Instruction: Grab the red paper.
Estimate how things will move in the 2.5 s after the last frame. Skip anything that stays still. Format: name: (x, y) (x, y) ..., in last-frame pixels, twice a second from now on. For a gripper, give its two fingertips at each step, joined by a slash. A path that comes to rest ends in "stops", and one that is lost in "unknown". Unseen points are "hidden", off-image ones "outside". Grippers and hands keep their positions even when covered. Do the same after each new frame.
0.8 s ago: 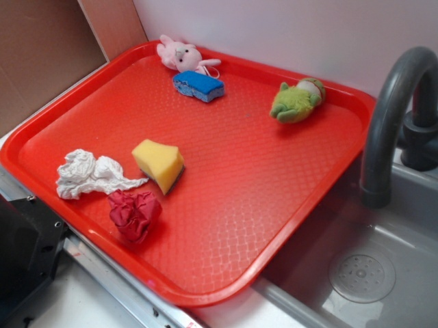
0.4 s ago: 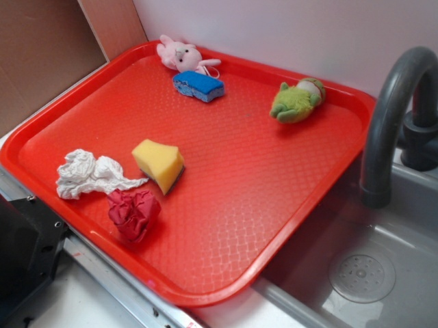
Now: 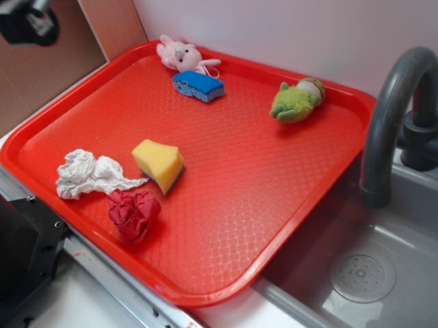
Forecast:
crumpled red paper: (134, 215) (134, 215) (134, 215) (137, 215) (139, 217) (109, 193)
robot's right gripper: outside/(40, 41) (52, 105)/(116, 105) (93, 171)/(147, 175) (127, 215)/(174, 222) (141, 223)/(175, 227) (102, 156)/(133, 158)

